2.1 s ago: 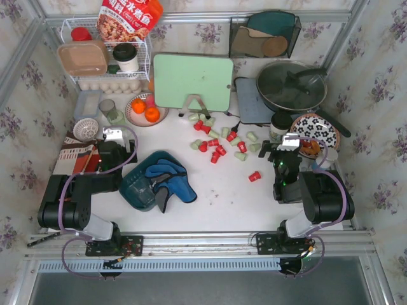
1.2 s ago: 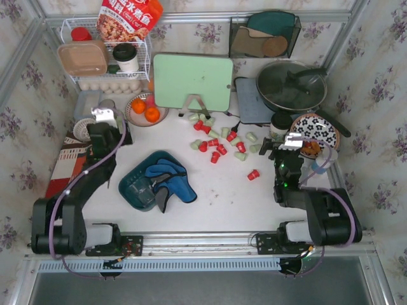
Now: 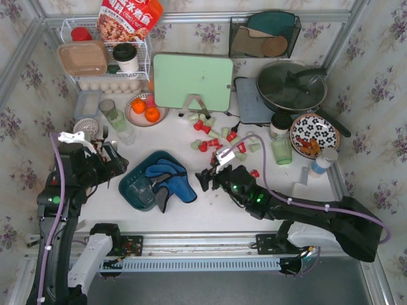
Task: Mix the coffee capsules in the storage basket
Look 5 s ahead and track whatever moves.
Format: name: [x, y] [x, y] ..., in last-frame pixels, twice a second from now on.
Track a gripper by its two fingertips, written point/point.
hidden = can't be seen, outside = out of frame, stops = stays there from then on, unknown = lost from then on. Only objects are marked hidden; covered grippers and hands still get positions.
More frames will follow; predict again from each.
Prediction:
blue cloth: [170, 182] [170, 182] [168, 182] [169, 174] [176, 160] [225, 126] [281, 130] [295, 147] [296, 161] [298, 170] [299, 173]
robot's left gripper: [105, 170]/[127, 161] [109, 175]/[131, 169] [112, 175]/[133, 169] [113, 175]/[134, 170] [114, 175]/[135, 170] [114, 176]/[135, 170] [116, 175]/[137, 171] stops
robot's right gripper: [195, 174]/[210, 163] [174, 191]/[186, 180] [172, 192]/[176, 189] [171, 178]/[171, 178] [177, 154]/[177, 154] [221, 105]/[221, 105] [305, 119]/[305, 119] [306, 136]/[306, 136] [304, 153]/[304, 153] [297, 154]/[311, 168] [307, 130]/[325, 146]

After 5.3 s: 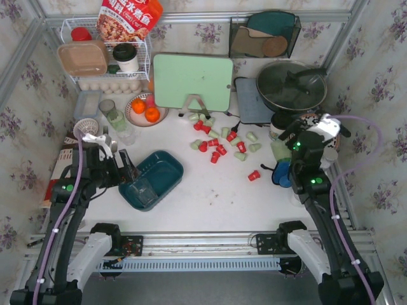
clear glass cup: [143, 191] [143, 191] [143, 191] [145, 194] [146, 196] [147, 194] [145, 175] [151, 157] [162, 143] [173, 129] [174, 123]
robot's left gripper: [120, 177]/[139, 172] [122, 183]/[142, 178] [134, 180]/[148, 176] [140, 187]/[149, 184] [147, 186]/[149, 186] [153, 182]/[153, 182] [150, 162]/[150, 162] [156, 130]/[156, 130] [178, 112]/[178, 112] [184, 112]/[184, 112] [183, 114]/[183, 114]
robot's right gripper: [289, 125]/[308, 136] [249, 141]/[268, 143] [240, 141]/[258, 141] [236, 143]/[254, 142] [234, 145]/[252, 144] [234, 145]/[252, 144] [233, 145]/[251, 144] [233, 145]/[252, 144] stops

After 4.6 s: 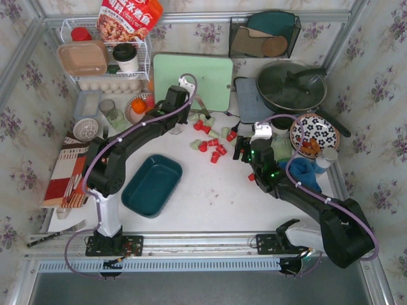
teal storage basket: [152, 186] [152, 186] [152, 186] [152, 186] [152, 186] [153, 184] [161, 176] [163, 163] [164, 151] stops
robot's left gripper: [184, 114]/[184, 114] [182, 113]/[182, 113] [180, 110]/[180, 110] [165, 106]/[176, 108] [139, 145]/[157, 145] [128, 181]/[143, 178] [141, 185]/[143, 185] [145, 166]/[145, 166] [147, 155]/[147, 155] [138, 153]/[148, 152] [120, 145]/[143, 141]
robot's right gripper: [236, 146]/[254, 146] [235, 146]/[254, 146] [235, 147]/[253, 147] [233, 147]/[251, 147] [231, 148]/[249, 147] [229, 149]/[247, 148] stops

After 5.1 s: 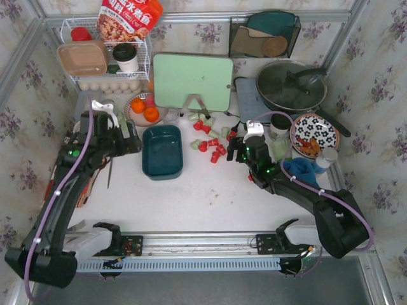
robot's left gripper: [119, 147]/[142, 144] [113, 164]/[137, 163] [113, 164]/[136, 163] [112, 164]/[135, 163] [112, 165]/[135, 164] [137, 163]/[154, 164] [190, 159]/[203, 178] [209, 149]/[217, 170] [217, 156]/[221, 169] [216, 156]/[220, 167] [199, 154]/[205, 164]
robot's right gripper: [228, 148]/[246, 146] [217, 144]/[233, 142] [211, 151]/[223, 152] [213, 155]/[221, 156] [213, 155]/[221, 156] [213, 149]/[221, 148] [216, 159]/[222, 155] [210, 164]/[216, 160] [209, 163]/[215, 159] [209, 164]/[215, 158] [213, 159]/[225, 151]

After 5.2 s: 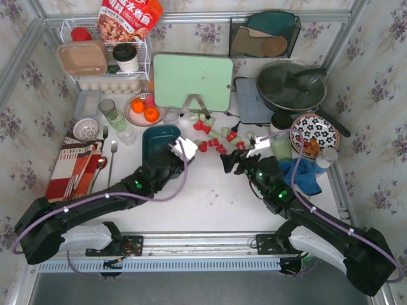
red coffee capsule: hidden hidden hidden hidden hidden [241, 159] [236, 157] [227, 154] [221, 152] [220, 154] [217, 155]
robot's left gripper: [180, 144]/[189, 151] [149, 149]/[159, 150] [153, 152]/[165, 154] [148, 146]/[169, 148] [147, 150]/[168, 153] [155, 150]/[176, 154] [188, 156]/[203, 171] [200, 154]/[209, 176] [205, 153]/[213, 176] [199, 152]/[209, 174] [207, 155]/[214, 178]
robot's right gripper: [221, 154]/[236, 150] [231, 159]/[248, 162] [245, 170]/[260, 176] [246, 173]/[256, 177] [248, 165]/[252, 166] [243, 162]/[249, 163] [232, 160]/[237, 159] [220, 157]/[224, 155] [219, 156]/[223, 154] [219, 159]/[223, 157] [216, 159]/[220, 157]

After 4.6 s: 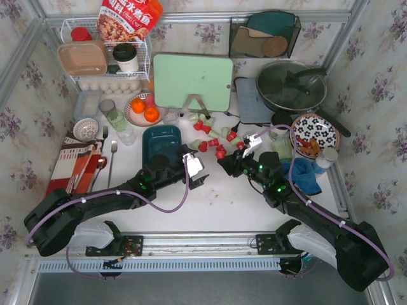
red coffee capsule: [220, 155] [216, 155] [212, 159] [211, 159] hidden hidden hidden hidden [162, 155] stops
robot's left gripper: [199, 152]/[209, 174] [209, 155]/[215, 178] [211, 149]/[218, 170] [214, 156]/[217, 165] [176, 136]/[184, 143] [156, 147]/[165, 149] [155, 151]/[170, 153] [150, 144]/[168, 146] [139, 150]/[161, 151] [132, 167]/[154, 167] [126, 169]/[148, 164]
robot's right gripper: [218, 160]/[222, 157] [215, 160]/[218, 157] [211, 164]/[214, 162] [209, 163]/[213, 160] [221, 142]/[236, 141] [236, 145]/[252, 147] [235, 152]/[249, 154] [236, 153]/[246, 155] [234, 148]/[244, 149] [205, 142]/[216, 141] [160, 140]/[171, 136]

